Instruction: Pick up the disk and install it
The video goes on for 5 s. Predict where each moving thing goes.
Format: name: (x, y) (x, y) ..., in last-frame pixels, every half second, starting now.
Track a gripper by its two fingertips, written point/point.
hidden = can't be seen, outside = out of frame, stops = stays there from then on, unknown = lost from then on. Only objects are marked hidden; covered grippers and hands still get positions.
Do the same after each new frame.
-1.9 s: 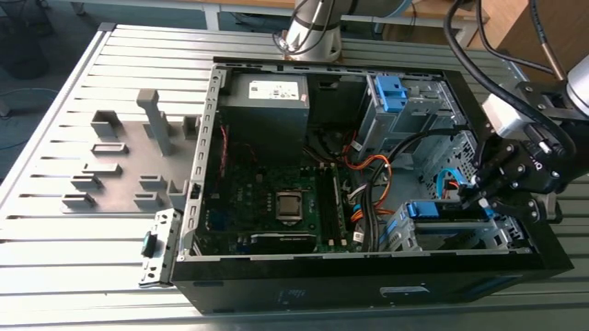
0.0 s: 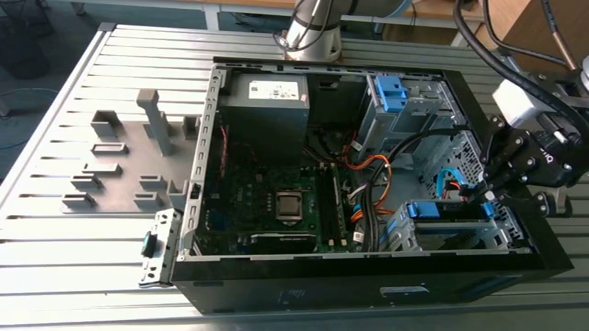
gripper: (479, 198)/(479, 199) (483, 196)/(483, 197) (493, 186)/(493, 187) (497, 182)/(497, 183) (497, 182)/(497, 183) (497, 182)/(497, 183) (494, 175)/(500, 190) (492, 173)/(500, 192) (483, 174)/(492, 194) (477, 177)/(485, 197) (474, 180)/(482, 199)

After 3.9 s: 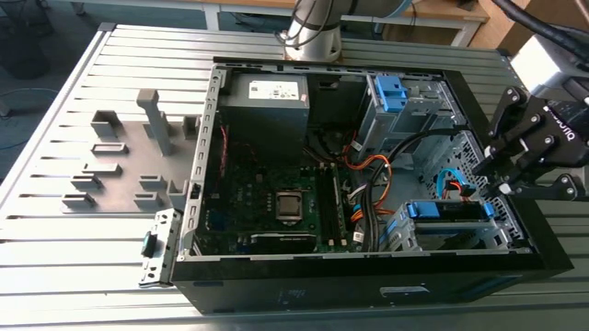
gripper: (485, 173)/(493, 193) (478, 177)/(486, 196) (474, 180)/(482, 199) (474, 181)/(482, 199) (477, 187)/(479, 192) (477, 188)/(479, 192) (474, 188)/(475, 193) (470, 188)/(472, 193) (469, 189)/(470, 194) (468, 193)/(470, 197) (467, 194)/(468, 199)

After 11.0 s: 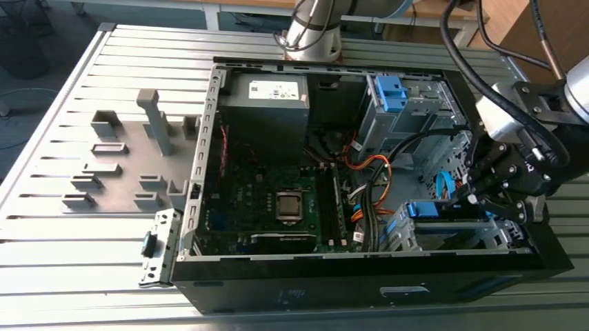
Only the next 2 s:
gripper: (462, 201)/(463, 202) (464, 199)/(464, 200) (473, 194)/(473, 194) (481, 192)/(481, 193) (490, 184)/(490, 185)

